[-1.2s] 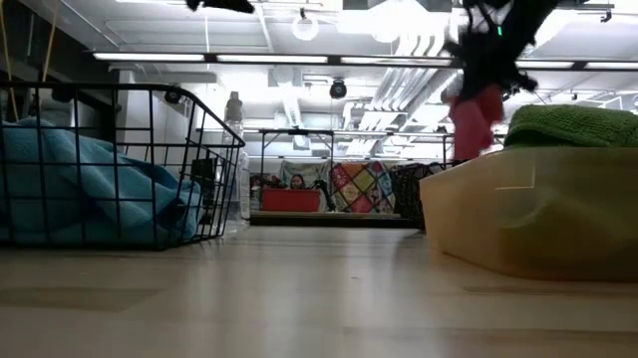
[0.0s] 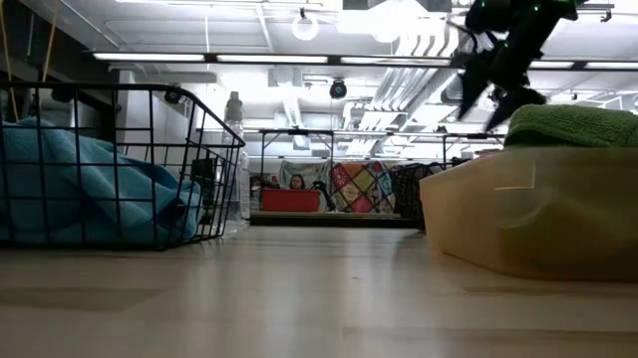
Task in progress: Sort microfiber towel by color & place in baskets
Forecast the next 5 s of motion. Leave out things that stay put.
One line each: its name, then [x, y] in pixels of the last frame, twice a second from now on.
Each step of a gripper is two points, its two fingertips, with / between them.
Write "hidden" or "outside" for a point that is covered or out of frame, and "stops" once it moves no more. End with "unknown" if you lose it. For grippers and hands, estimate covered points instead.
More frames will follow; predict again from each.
robot's left gripper: outside [186, 2]/outside [164, 43]/[164, 43] stops
robot's right gripper: [461, 122]/[487, 133] [425, 61]/[433, 71] [464, 46]/[464, 47] [509, 30]/[509, 31] [499, 46]/[499, 46] [501, 69]/[501, 69] [509, 84]/[509, 84] stops

